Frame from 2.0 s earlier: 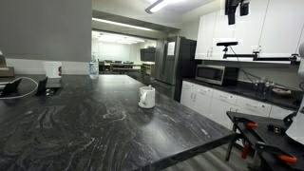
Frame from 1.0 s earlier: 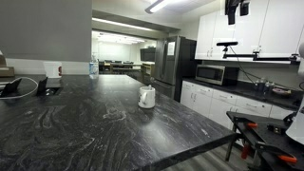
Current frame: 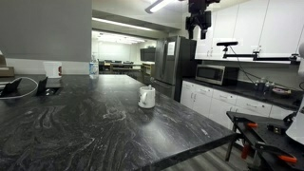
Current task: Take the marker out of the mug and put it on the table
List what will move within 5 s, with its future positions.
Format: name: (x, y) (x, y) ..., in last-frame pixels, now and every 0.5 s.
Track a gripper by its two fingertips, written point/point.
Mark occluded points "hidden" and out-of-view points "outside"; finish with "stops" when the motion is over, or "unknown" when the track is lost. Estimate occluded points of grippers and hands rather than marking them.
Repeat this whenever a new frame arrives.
gripper: (191, 39)/(202, 39) (174, 46)/(186, 47) (165, 53)/(177, 54) (160, 64)/(172, 66) (155, 71)/(168, 73) (155, 77)/(168, 79) (155, 78)/(168, 79) (153, 78)/(166, 80) (151, 82)/(160, 84) (147, 85)/(156, 87) (145, 88)/(151, 89)

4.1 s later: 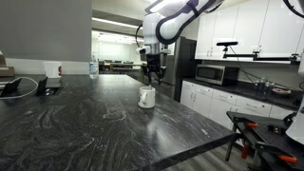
marker with orange cap: (147, 95) (147, 95) (147, 95) (147, 95) (147, 95) (145, 93) (141, 84) (140, 80) (142, 90) (147, 106) (155, 119)
white mug: (147, 97) (147, 97) (147, 97) (147, 97) (147, 97) (146, 98) (140, 99) stops
gripper: (150, 83)/(159, 84) (146, 86)/(155, 88) (144, 89)/(150, 90) (144, 91)/(150, 92) (147, 92)/(150, 92) (146, 91)/(149, 91) (142, 79)/(145, 80) (141, 71)/(144, 72) (141, 85)/(145, 86) (147, 99)/(152, 100) (155, 106)/(162, 107)

